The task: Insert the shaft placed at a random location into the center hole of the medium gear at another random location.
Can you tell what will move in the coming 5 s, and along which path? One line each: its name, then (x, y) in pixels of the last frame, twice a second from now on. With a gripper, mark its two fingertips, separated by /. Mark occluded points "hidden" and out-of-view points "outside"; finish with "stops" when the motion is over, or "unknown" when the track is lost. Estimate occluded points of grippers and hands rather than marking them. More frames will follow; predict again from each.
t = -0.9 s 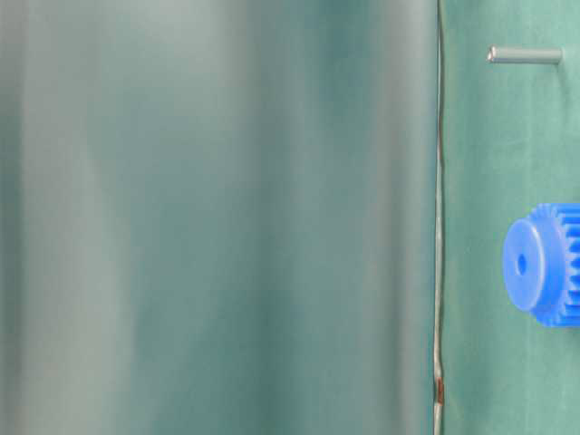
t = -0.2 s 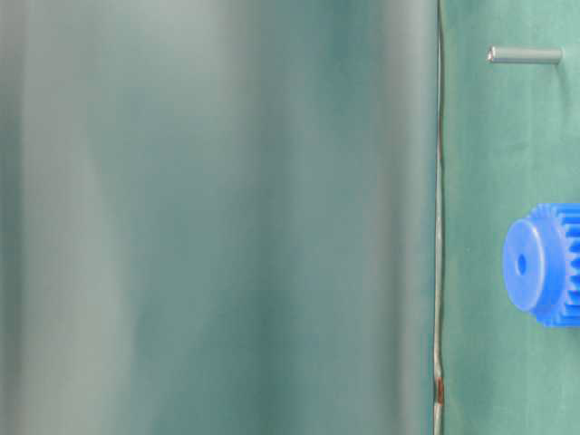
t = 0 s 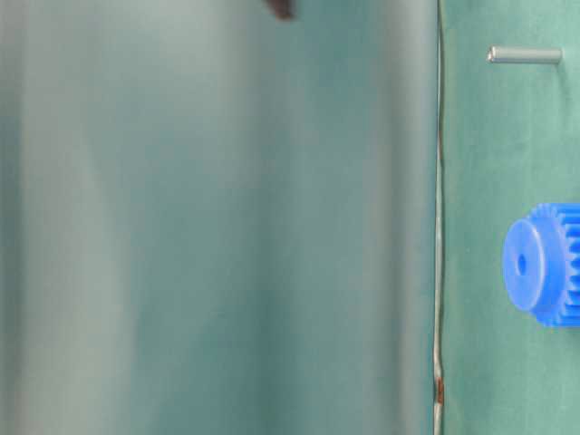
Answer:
silver metal shaft: (525, 55) (525, 55) (525, 55) (505, 58) (456, 65) (417, 71) (427, 126) (438, 223) (444, 267) (473, 269) (464, 271)
black robot gripper: (287, 17)/(279, 13) (415, 50)/(396, 45) (494, 69)/(470, 64) (480, 70)/(461, 66) (431, 75)/(419, 71) (393, 79)/(387, 77) (401, 136)/(395, 132) (409, 233)/(403, 229) (415, 279)/(408, 275) (444, 283)/(437, 279) (432, 285)/(426, 280)

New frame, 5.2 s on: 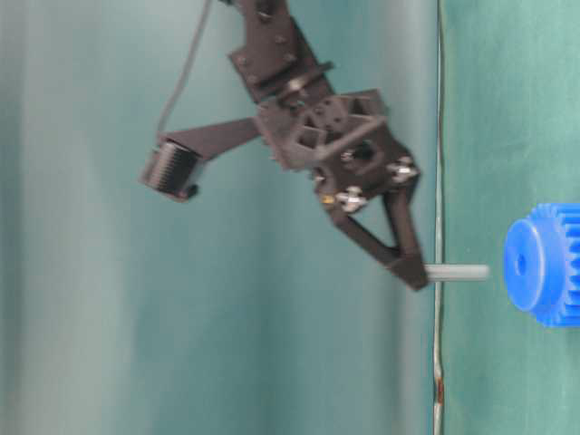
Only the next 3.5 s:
silver metal shaft: (452, 273) (468, 270) (488, 267) (534, 266) (545, 266) hidden hidden (546, 266)
black robot gripper: (420, 285)/(413, 280) (437, 284)/(430, 279) (458, 282)/(451, 278) (505, 281)/(498, 276) (516, 280)/(509, 275) (522, 282)/(502, 274) (473, 286)/(456, 277) (423, 291)/(409, 280)

